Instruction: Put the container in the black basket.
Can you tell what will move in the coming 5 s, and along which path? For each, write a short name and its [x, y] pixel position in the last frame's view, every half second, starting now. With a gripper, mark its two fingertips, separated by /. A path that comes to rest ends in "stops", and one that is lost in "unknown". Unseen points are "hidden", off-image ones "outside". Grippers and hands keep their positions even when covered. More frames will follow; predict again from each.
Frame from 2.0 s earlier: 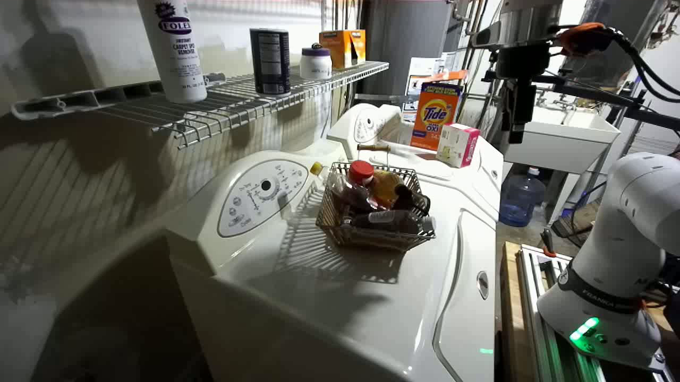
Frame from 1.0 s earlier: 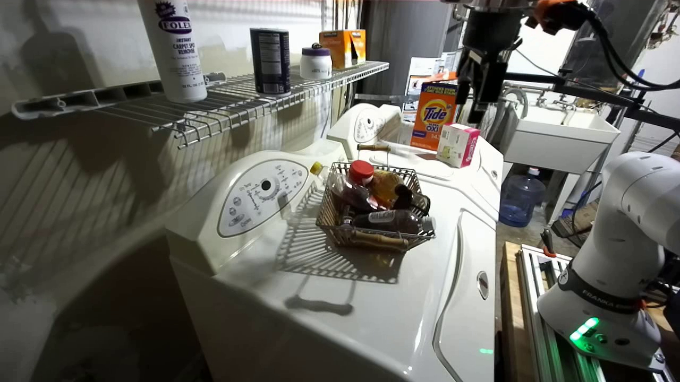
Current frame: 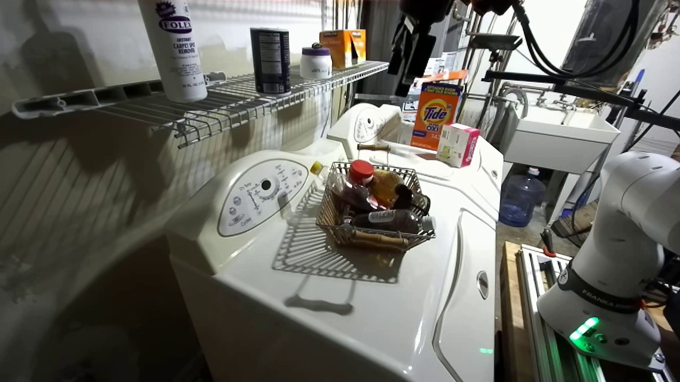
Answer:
dark blue salt canister: [271, 60] [271, 60] [271, 60] [271, 60] [270, 60] [268, 60] [266, 59] [264, 58] [261, 59] [260, 49] [259, 36]
gripper: [392, 73]/[399, 94] [369, 68]/[368, 85] [334, 61]/[327, 72] [306, 51]/[294, 60] [291, 40]/[276, 47] [285, 36]/[267, 41] [282, 37]/[262, 40] [276, 41]/[256, 44] [271, 43]/[252, 45] [269, 39]/[249, 39] [271, 20]/[251, 17]

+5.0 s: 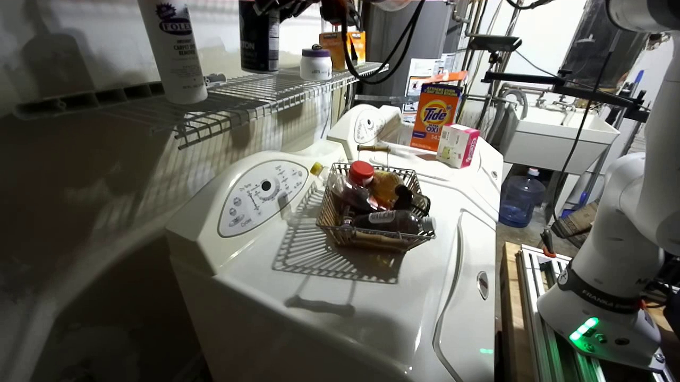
dark blue salt canister: [259, 36] [275, 41] [312, 74] [336, 131] [350, 168] [351, 186] [345, 194] [338, 203] stops
gripper: [271, 20]/[251, 17] [287, 23]/[269, 21] [322, 56]/[310, 59] [342, 110]/[336, 120] [354, 151]/[352, 164] [354, 171]/[352, 185] [350, 174]/[348, 190] [347, 162]/[343, 178] [364, 142]/[363, 158] [389, 123]/[394, 138] [397, 113]/[404, 127]

